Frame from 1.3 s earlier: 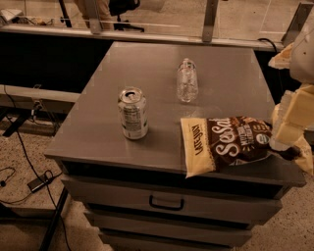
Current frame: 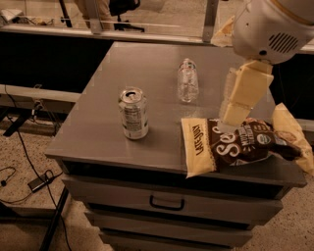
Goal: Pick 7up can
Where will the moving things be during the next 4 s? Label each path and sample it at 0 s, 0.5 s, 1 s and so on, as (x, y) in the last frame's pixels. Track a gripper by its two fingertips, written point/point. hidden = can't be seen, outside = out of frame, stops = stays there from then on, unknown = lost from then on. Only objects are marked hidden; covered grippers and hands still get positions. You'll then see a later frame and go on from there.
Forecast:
robot gripper: (225, 127)/(213, 41) (223, 126)/(211, 40) (206, 123)/(198, 47) (181, 120)/(180, 57) (156, 122)/(159, 62) (139, 126)/(143, 69) (123, 128)/(127, 81) (116, 123)/(119, 90) (117, 114)/(120, 91)

